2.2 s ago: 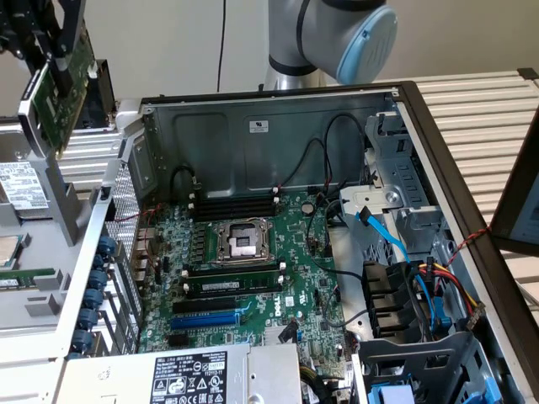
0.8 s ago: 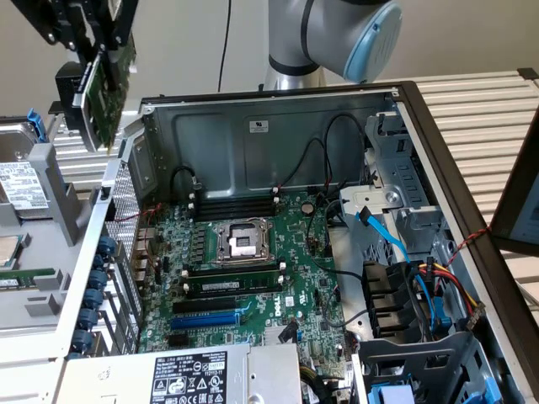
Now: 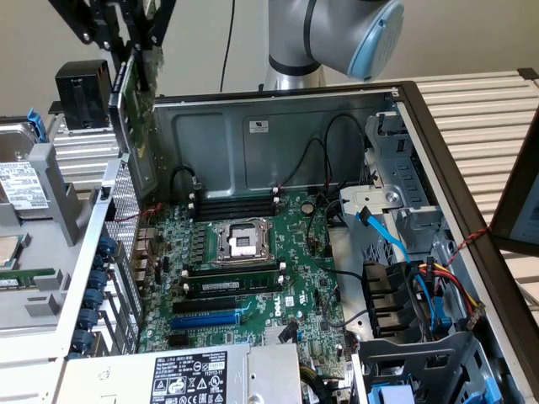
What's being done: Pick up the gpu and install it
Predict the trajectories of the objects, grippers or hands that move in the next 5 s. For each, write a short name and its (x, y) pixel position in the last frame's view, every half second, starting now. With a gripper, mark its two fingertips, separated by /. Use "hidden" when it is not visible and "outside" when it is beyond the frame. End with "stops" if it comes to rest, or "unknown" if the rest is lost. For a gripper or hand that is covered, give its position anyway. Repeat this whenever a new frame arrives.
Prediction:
graphics card: (137, 88) (157, 88) (177, 88) (194, 86) (206, 84) (216, 84) (229, 85) (240, 86) (242, 89) stops
black two-finger gripper: (126, 91)/(145, 90) (147, 91)/(166, 91) (168, 92)/(187, 91) (184, 90)/(204, 89) (196, 89)/(216, 88) (207, 89)/(227, 88) (220, 90)/(240, 89) (230, 91)/(250, 90) (232, 95)/(251, 94) (231, 98)/(251, 96) (231, 100)/(250, 97)

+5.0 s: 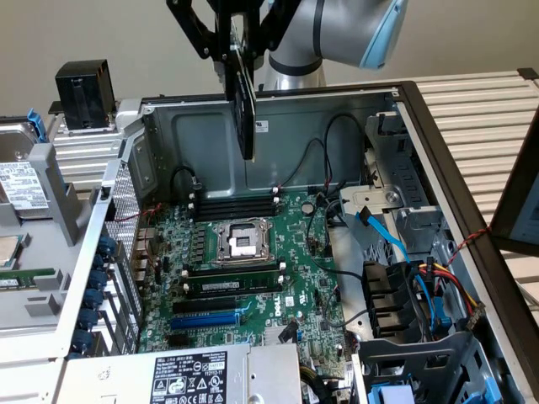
graphics card: (241, 93) (239, 93) (238, 93) (236, 94) (234, 94) (232, 94) (229, 94) (227, 95) (225, 95) stops
black two-finger gripper: (231, 100)/(250, 97) (230, 101)/(249, 97) (228, 102)/(248, 97) (226, 104)/(246, 97) (224, 105)/(244, 97) (222, 105)/(242, 97) (220, 106)/(239, 97) (218, 108)/(237, 97) (217, 109)/(235, 98) stops

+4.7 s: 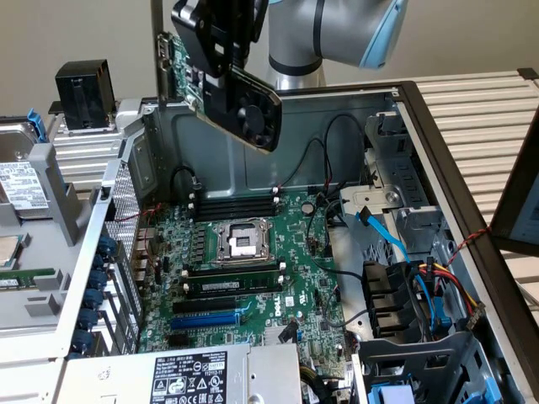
graphics card: (221, 95) (220, 96) (220, 96) (220, 96) (221, 97) (221, 99) (222, 103) (223, 108) (224, 115) (222, 122) (219, 129)
black two-finger gripper: (216, 111)/(232, 98) (217, 112)/(231, 100) (219, 113)/(231, 101) (222, 114)/(233, 101) (226, 116)/(234, 102) (229, 117)/(234, 104) (232, 120)/(235, 107) (235, 125)/(236, 112) (236, 131)/(236, 118) (235, 137)/(234, 124) (231, 143)/(230, 130)

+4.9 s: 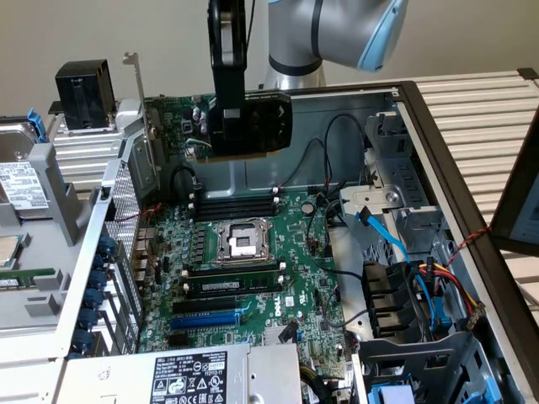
graphics card: (220, 127) (215, 136) (216, 149) (217, 160) (217, 169) (217, 179) (217, 188) (218, 193) (219, 197) (218, 202) (216, 205)
black two-finger gripper: (232, 141)/(232, 129) (226, 150)/(225, 137) (227, 162)/(226, 150) (227, 174)/(226, 161) (227, 183)/(226, 171) (227, 193)/(226, 180) (227, 202)/(226, 189) (227, 207)/(226, 194) (228, 212)/(227, 199) (228, 216)/(227, 203) (226, 220)/(225, 207)

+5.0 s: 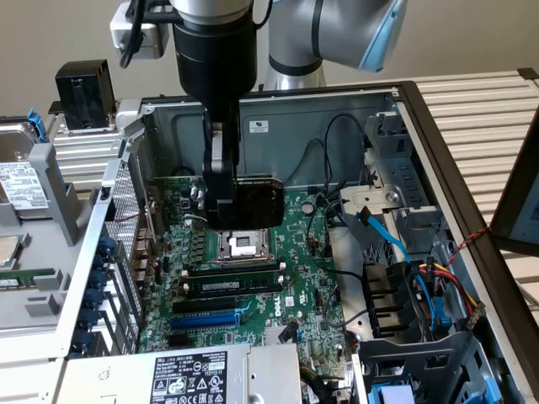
graphics card: (216, 205) (213, 215) (211, 223) (211, 231) (210, 232) (209, 234) (209, 236) (209, 242) (209, 247) (207, 253) (203, 259)
black two-finger gripper: (226, 220)/(225, 207) (221, 229)/(221, 216) (220, 237)/(219, 224) (220, 244)/(219, 231) (219, 245)/(218, 233) (218, 247)/(218, 234) (218, 249)/(217, 236) (217, 254)/(217, 242) (218, 260)/(217, 247) (216, 265)/(215, 253) (211, 271)/(211, 259)

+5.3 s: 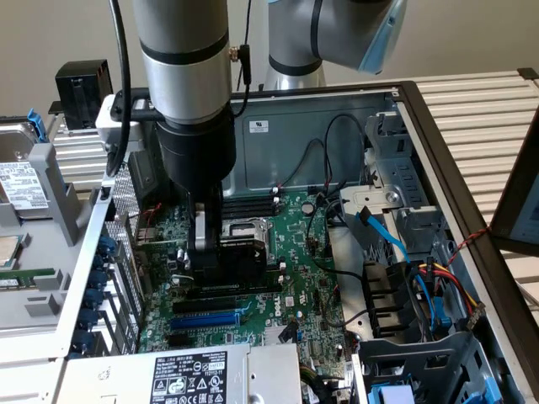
graphics card: (202, 263) (200, 268) (198, 275) (197, 280) (195, 284) (194, 287) stops
black two-finger gripper: (211, 276)/(210, 263) (210, 281)/(209, 268) (208, 287)/(207, 275) (206, 293)/(205, 280) (204, 297)/(203, 284) (202, 300)/(201, 287) stops

